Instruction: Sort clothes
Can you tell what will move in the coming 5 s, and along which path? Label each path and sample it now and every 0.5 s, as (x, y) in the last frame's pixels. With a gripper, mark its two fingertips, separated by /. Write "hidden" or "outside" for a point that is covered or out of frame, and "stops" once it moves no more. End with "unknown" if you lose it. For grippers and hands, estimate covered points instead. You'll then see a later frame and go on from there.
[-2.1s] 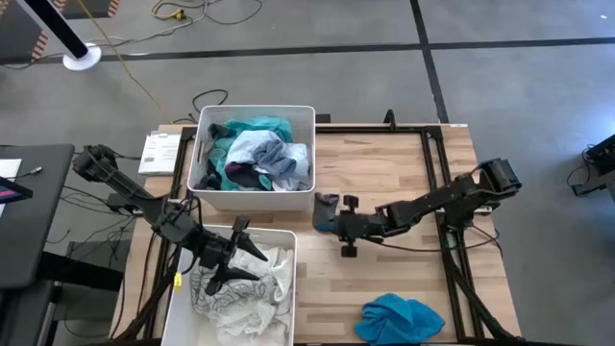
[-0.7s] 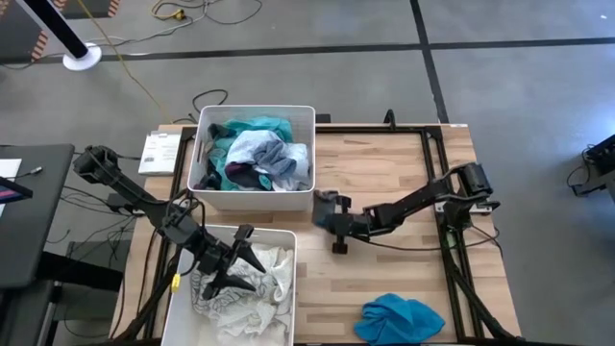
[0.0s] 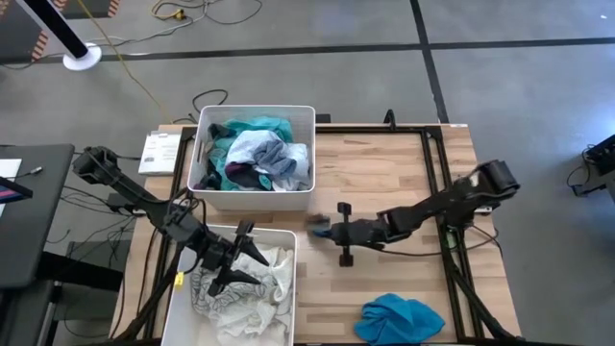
gray and blue sock: (319, 226) (321, 235) (323, 234) (324, 226) (325, 218) (309, 196) (294, 174) (284, 161) (283, 161) (283, 165) (283, 167)
robot's left gripper: (269, 267)/(261, 284) (278, 249)/(272, 266) (287, 219)/(284, 237) (311, 216)/(308, 234) (327, 213)/(325, 225) (319, 195)/(319, 196) (305, 138)/(305, 139) (291, 126)/(291, 126) (290, 131)/(290, 131) (281, 141)/(281, 142) (284, 126)/(288, 136)
robot's right gripper: (322, 235)/(322, 235) (334, 239)/(334, 239) (333, 231)/(333, 231) (330, 218)/(330, 218) (330, 219)/(330, 219) (331, 216)/(331, 213) (337, 227)/(337, 212) (343, 243)/(341, 228) (348, 257)/(345, 242) stops

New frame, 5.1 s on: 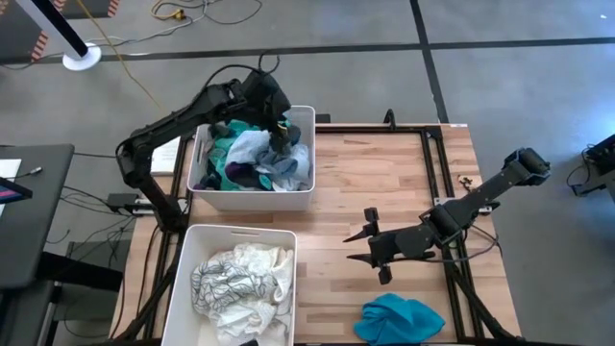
bright blue garment: (398, 320) (398, 320) (398, 320) (398, 320) (398, 321) (397, 323) (395, 324) (383, 310) (364, 286) (347, 261) (336, 235)
robot's left gripper: (286, 122)/(291, 133) (305, 139)/(305, 155) (299, 208)/(294, 224) (307, 248)/(301, 262) (306, 273)/(298, 286) (303, 281)/(293, 295) (303, 281)/(293, 295) (307, 268)/(299, 281) (302, 248)/(296, 262) (284, 229)/(281, 244) (266, 204)/(265, 219)
robot's right gripper: (348, 257)/(345, 242) (360, 265)/(357, 250) (380, 286)/(376, 272) (391, 302)/(388, 288) (392, 314)/(391, 295) (392, 316)/(393, 298) (388, 313)/(388, 307) (378, 305)/(378, 304) (365, 283)/(365, 283) (356, 253)/(356, 252) (343, 222)/(343, 222)

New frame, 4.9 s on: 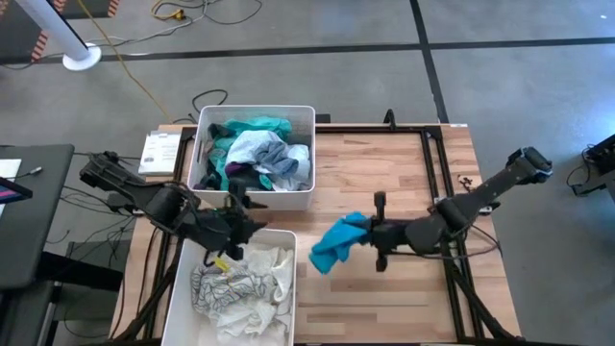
bright blue garment: (338, 241) (325, 211) (318, 207) (311, 203) (305, 199) (297, 191) (290, 182) (268, 170) (247, 159) (241, 161) (239, 162)
robot's left gripper: (270, 208)/(269, 223) (252, 188)/(253, 204) (278, 212)/(277, 231) (298, 189)/(304, 216) (303, 182)/(309, 209) (308, 195)/(309, 204) (291, 176)/(291, 177) (244, 138)/(244, 139) (233, 147)/(234, 148) (236, 161)/(237, 162) (236, 161)/(237, 162)
robot's right gripper: (346, 230)/(346, 230) (333, 198)/(333, 198) (324, 180)/(324, 180) (312, 186)/(312, 186) (309, 195)/(309, 194) (309, 201)/(309, 198) (314, 198)/(315, 186) (318, 201)/(321, 182) (321, 211)/(322, 193) (326, 222)/(327, 204) (329, 227)/(329, 209)

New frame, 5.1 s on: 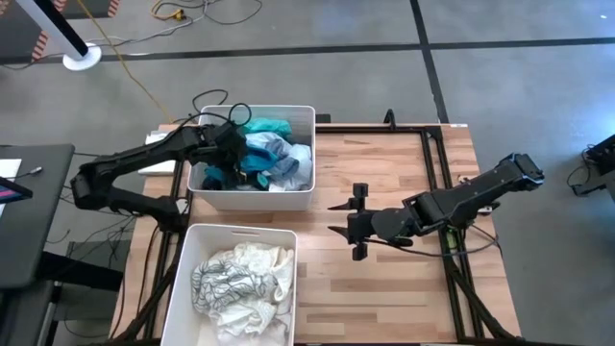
robot's left gripper: (236, 161)/(237, 163) (235, 150)/(238, 161) (225, 132)/(231, 146) (226, 153)/(227, 167) (237, 168)/(233, 185) (198, 165)/(196, 183) (188, 179)/(185, 194) (211, 177)/(210, 192) (222, 191)/(218, 206) (212, 195)/(207, 211) (211, 198)/(206, 214)
robot's right gripper: (329, 227)/(329, 209) (329, 227)/(329, 209) (328, 226)/(329, 208) (328, 226)/(329, 208) (327, 236)/(326, 218) (368, 231)/(366, 210) (391, 241)/(385, 222) (392, 241)/(387, 226) (394, 238)/(391, 228) (397, 234)/(395, 226) (394, 231)/(392, 223)

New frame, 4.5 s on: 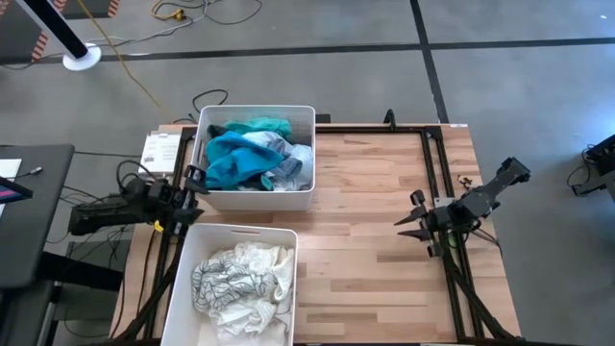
robot's left gripper: (212, 195)/(207, 211) (211, 198)/(206, 214) (214, 198)/(208, 214) (221, 200)/(215, 216) (236, 209)/(231, 223) stops

